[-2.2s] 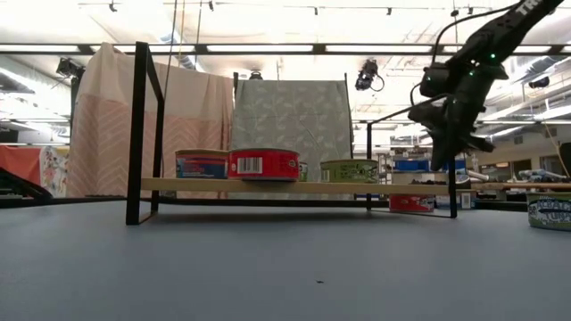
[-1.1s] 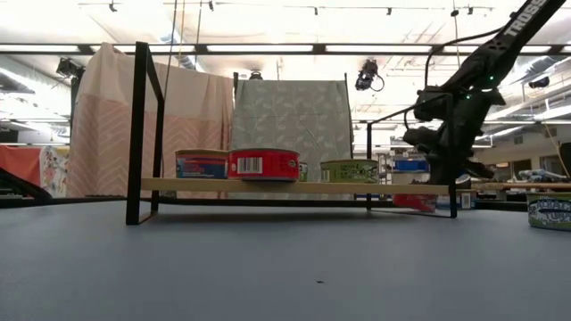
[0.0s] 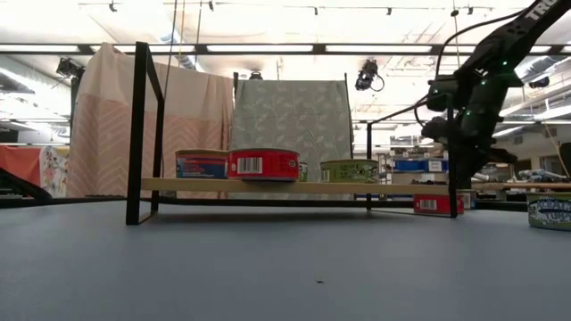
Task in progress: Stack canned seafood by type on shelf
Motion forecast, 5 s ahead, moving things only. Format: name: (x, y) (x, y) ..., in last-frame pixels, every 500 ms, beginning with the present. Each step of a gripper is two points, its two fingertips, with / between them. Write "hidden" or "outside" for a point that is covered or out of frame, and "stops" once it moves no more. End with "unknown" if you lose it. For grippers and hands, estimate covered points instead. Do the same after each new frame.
red tuna can: (438, 203) (439, 203) (463, 189) (461, 192) (444, 204) (444, 204) (455, 203) (462, 203) (458, 203) stops
robot's right gripper: (454, 187)/(454, 187) (458, 197)/(458, 197) (480, 201)/(480, 201) (490, 203)/(490, 203) (468, 188)/(468, 188) (458, 199)/(458, 199) (471, 191)/(471, 191) (480, 198)/(480, 198) (465, 195)/(465, 195) (450, 176)/(450, 176) (463, 180)/(463, 180)

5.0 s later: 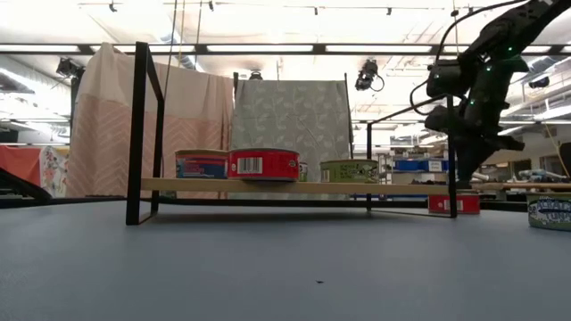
red tuna can: (454, 203) (448, 203) (446, 203) (445, 201) (461, 188) (469, 189) (471, 189) (473, 189) stops
robot's right gripper: (461, 179)/(461, 179) (465, 192)/(465, 192) (482, 197)/(482, 197) (458, 190)/(458, 190) (485, 213)/(485, 213) (469, 183)/(470, 183) (433, 98)/(434, 103) (471, 127)/(458, 136) (463, 146)/(450, 150) (470, 139)/(461, 150) (474, 156)/(463, 163)

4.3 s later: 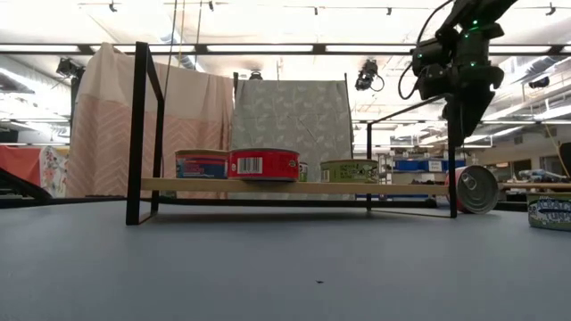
red tuna can: (473, 189) (475, 189) (477, 189) (462, 166) (446, 143) (422, 108) (386, 55) (350, 2) (342, 1) (290, 25) (263, 86)
robot's right gripper: (465, 135)/(457, 145) (478, 152)/(467, 160) (483, 169)/(471, 175) (483, 175)/(476, 178) (472, 164)/(469, 167) (427, 69)/(432, 74) outside/(420, 19) outside outside outside/(313, 14) (262, 56)/(265, 81)

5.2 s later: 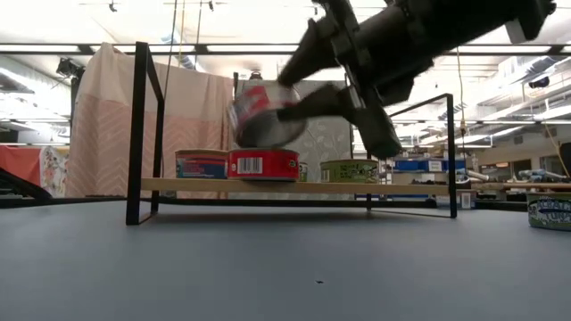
red tuna can: (267, 116) (265, 123) (265, 125) (258, 123) (261, 133) stops
robot's right gripper: (275, 90)/(281, 116) (272, 106)/(279, 130) (263, 95)/(276, 140) (247, 75)/(258, 123) (242, 67)/(252, 115) (232, 18)/(241, 72) (360, 1)/(371, 26) (431, 75)/(432, 75) (448, 136)/(449, 136) (457, 155)/(457, 155) (413, 131)/(413, 131)

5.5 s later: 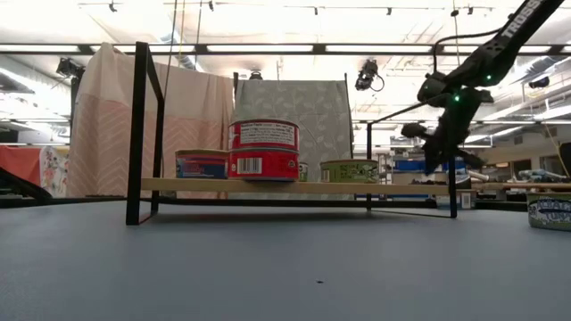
robot's right gripper: (426, 174)/(426, 174) (445, 176)/(445, 176) (419, 166)/(419, 166) (387, 120)/(387, 120) (423, 149)/(423, 149) (444, 172)/(444, 172) (441, 172)/(441, 172) (410, 167)/(410, 167) (381, 171)/(381, 171) (415, 187)/(415, 187) (438, 181)/(438, 181)

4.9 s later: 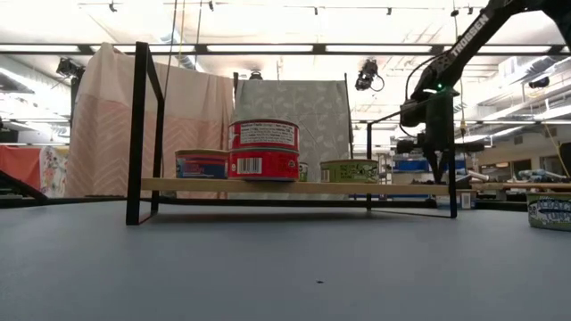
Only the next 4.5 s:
blue seafood can: (456, 200) (455, 198) (454, 197) (452, 196) (448, 190) stops
robot's right gripper: (437, 181)/(437, 181) (441, 187)/(441, 187) (432, 188)/(432, 188) (443, 185)/(443, 185) (447, 201)/(447, 201) (428, 186)/(428, 186) (406, 119)/(412, 121) (418, 144)/(436, 148) (430, 146)/(444, 148) (437, 162)/(448, 165)

